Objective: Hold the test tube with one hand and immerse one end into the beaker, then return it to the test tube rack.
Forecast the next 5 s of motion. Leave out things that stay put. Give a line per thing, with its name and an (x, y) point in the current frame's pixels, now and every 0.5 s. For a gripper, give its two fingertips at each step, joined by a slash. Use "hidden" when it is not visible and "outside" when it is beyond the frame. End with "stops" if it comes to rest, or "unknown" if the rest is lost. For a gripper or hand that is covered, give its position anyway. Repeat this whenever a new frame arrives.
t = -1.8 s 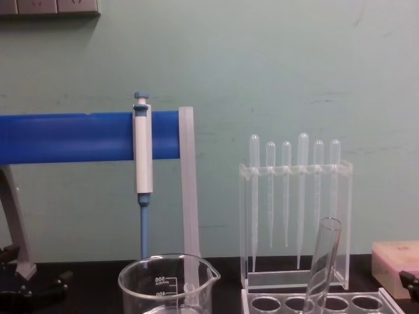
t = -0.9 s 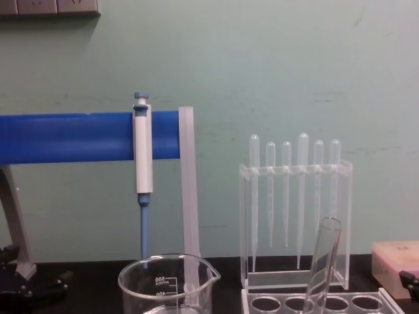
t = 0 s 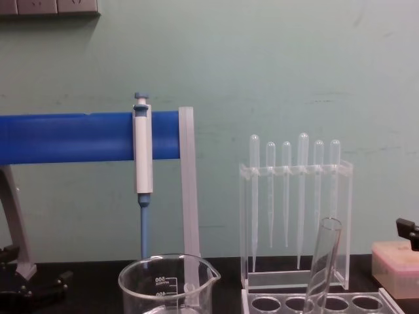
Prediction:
glass test tube: (316, 298) (316, 298) (316, 298) (316, 298) (316, 298) (316, 298) (317, 297) (316, 286) (310, 242) (282, 189) (222, 158)
robot's right gripper: (403, 227)/outside (399, 272)/(418, 220) (343, 282)/(352, 232) (311, 276)/(323, 230) (304, 283)/(317, 237) (304, 277)/(314, 239) (308, 264)/(313, 248) (311, 260)/(314, 249) (303, 210)/(305, 201) (276, 139)/(278, 132) (200, 104)/(204, 99)

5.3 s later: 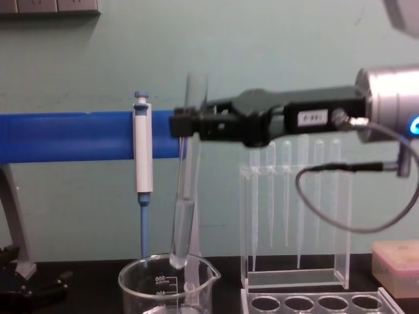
glass test tube: (188, 170) (181, 219) (179, 248) (178, 269) (178, 274) stops
robot's right gripper: (175, 130)/(178, 123) (168, 183)/(172, 175) (167, 214)/(171, 205) (164, 232)/(168, 223) stops

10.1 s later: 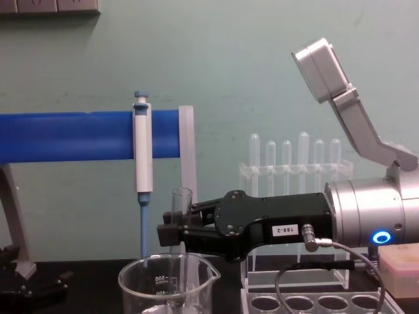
glass test tube: (178, 273) (178, 273) (178, 273) (178, 273) (176, 266) (178, 241) (185, 205) (200, 165) (238, 175) (283, 198) (318, 218)
robot's right gripper: (164, 234)/(168, 225) (164, 234)/(168, 225) (164, 234)/(168, 225) (164, 234)/(168, 225) (163, 233)/(167, 223) (165, 206)/(169, 197) (174, 164)/(177, 155) (186, 123)/(189, 115) (244, 110)/(246, 102) (298, 152)/(299, 142) (309, 182)/(310, 171)

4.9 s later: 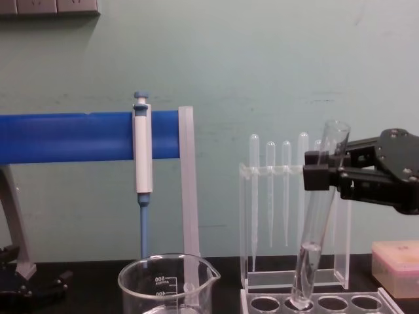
glass test tube: (318, 215) (319, 228) (319, 241) (320, 263) (321, 282) (319, 293) (317, 297) stops
robot's right gripper: (309, 179)/(310, 168) (310, 191)/(311, 180) (307, 204)/(309, 193) (311, 228)/(312, 217) (311, 248)/(312, 237) (308, 258)/(310, 247) (304, 264)/(309, 240) (300, 249)/(310, 204) (323, 165)/(348, 131) (366, 223)/(408, 200) (365, 248)/(412, 228)

